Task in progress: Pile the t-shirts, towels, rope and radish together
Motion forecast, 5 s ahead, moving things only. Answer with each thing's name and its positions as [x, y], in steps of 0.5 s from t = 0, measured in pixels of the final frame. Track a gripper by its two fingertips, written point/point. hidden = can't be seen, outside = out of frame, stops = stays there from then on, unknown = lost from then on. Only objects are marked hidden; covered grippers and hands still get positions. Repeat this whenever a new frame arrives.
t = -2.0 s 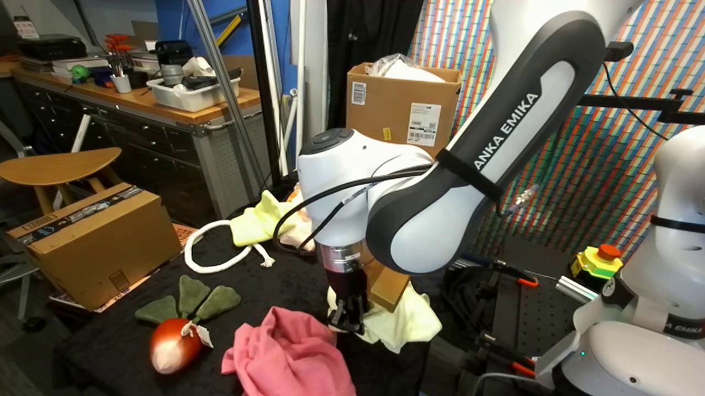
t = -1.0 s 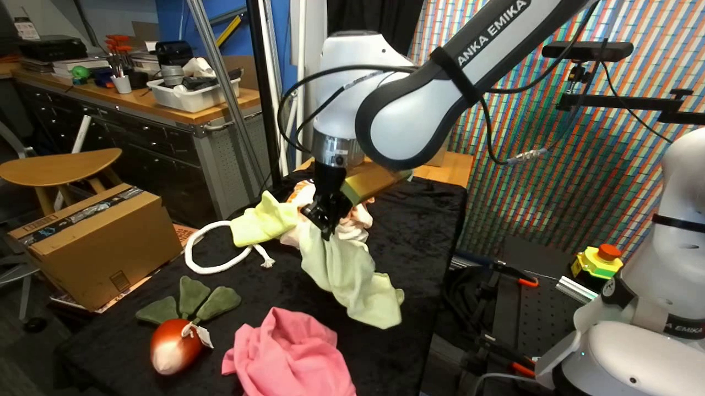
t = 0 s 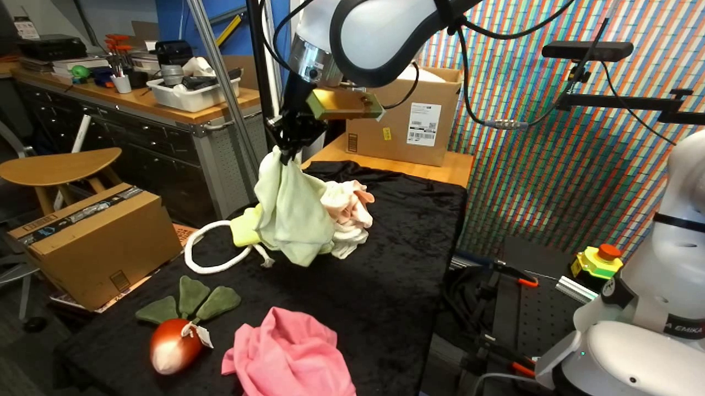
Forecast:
pale green towel: [293, 209] [282, 211] [268, 214] [249, 215] [245, 225] [245, 241] stops
gripper: [288, 162]/[286, 163] [269, 163]/[267, 164] [252, 168]/[250, 168] [235, 166]/[233, 166] [241, 176]/[239, 176] [256, 182]/[237, 181] [273, 181]/[235, 183] [292, 197]/[258, 210] [298, 217]/[271, 242] [288, 237]/[266, 272] [269, 252]/[247, 293]

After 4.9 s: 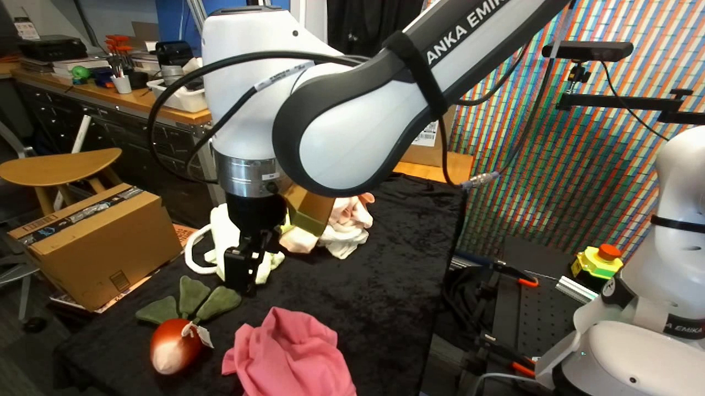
gripper: [271, 251]/[250, 291] [257, 262]/[237, 305] [243, 278]/[222, 324] [223, 281]/[199, 327] [213, 302]/[187, 353] [205, 312]/[178, 366] [195, 310]/[166, 365] [183, 317]/[153, 374] [177, 314]/[146, 369] [190, 307]/[162, 357] [186, 308]/[170, 335]

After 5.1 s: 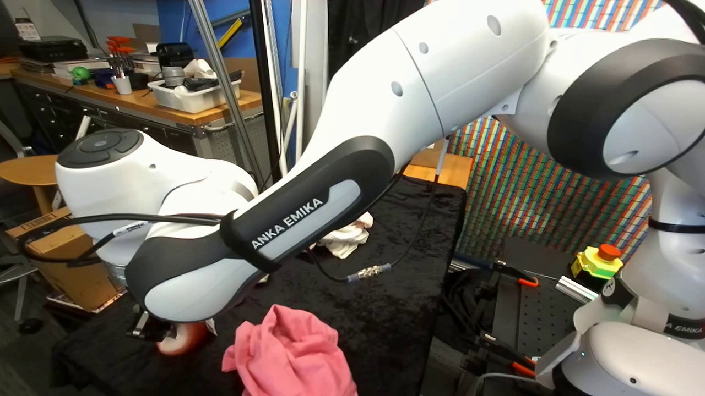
red plush radish with green leaves: [189, 311] [194, 299] [199, 278] [228, 250] [264, 223] [294, 209] stops
gripper: [185, 309]/[171, 332] [182, 306]/[178, 313] [187, 282]/[183, 289] [225, 224]/[221, 229] [277, 193]/[274, 197] [304, 198]/[301, 201] [308, 206]/[305, 209] [314, 203]/[304, 214] [323, 185]/[303, 206] [323, 174]/[301, 195] [319, 206]/[301, 235]

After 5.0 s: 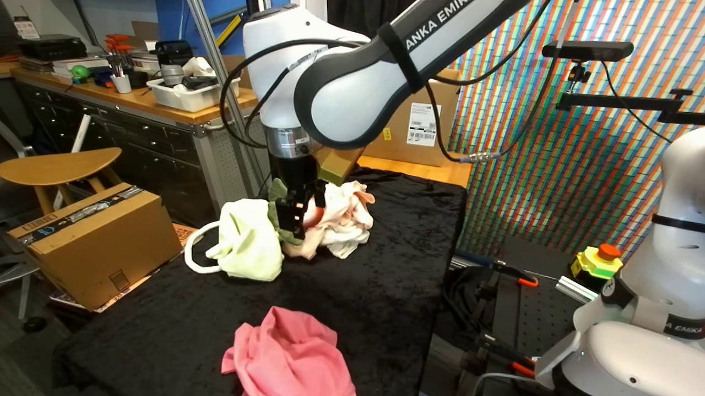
pink t-shirt: [290, 359] [290, 359] [290, 359] [290, 359] [290, 359] [290, 360] [290, 362] [289, 362] [267, 347] [252, 300] [253, 238]
gripper: [319, 206]/[301, 235] [314, 262]/[297, 302] [305, 294]/[283, 339] [298, 303]/[275, 348] [296, 312]/[272, 357] [294, 329]/[268, 378] [295, 341]/[274, 380] [286, 354]/[280, 365] [271, 336]/[269, 340] [249, 256]/[245, 258] [255, 205]/[252, 206]

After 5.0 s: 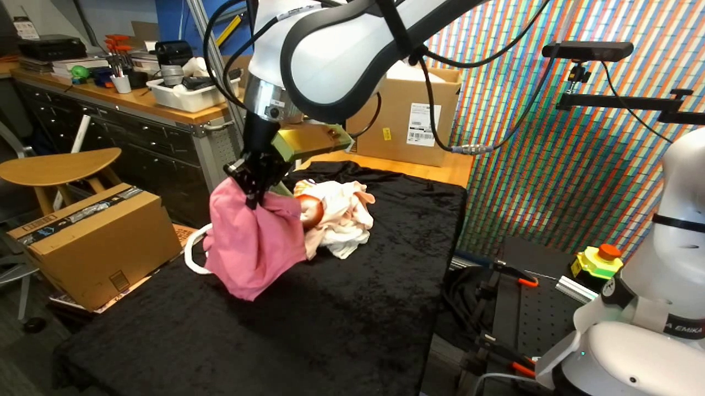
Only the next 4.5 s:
pink t-shirt: [253, 238] [265, 224] [273, 218] [278, 214] [283, 211] stops
gripper: [255, 205]/[252, 206] [276, 188]/[273, 188] [292, 183]/[290, 184] [301, 182]/[298, 182] [310, 180]/[307, 180] [323, 178]/[301, 182] [334, 157]/[304, 164] [373, 124]/[346, 135] [427, 73]/[410, 79] [444, 66]/[429, 66]

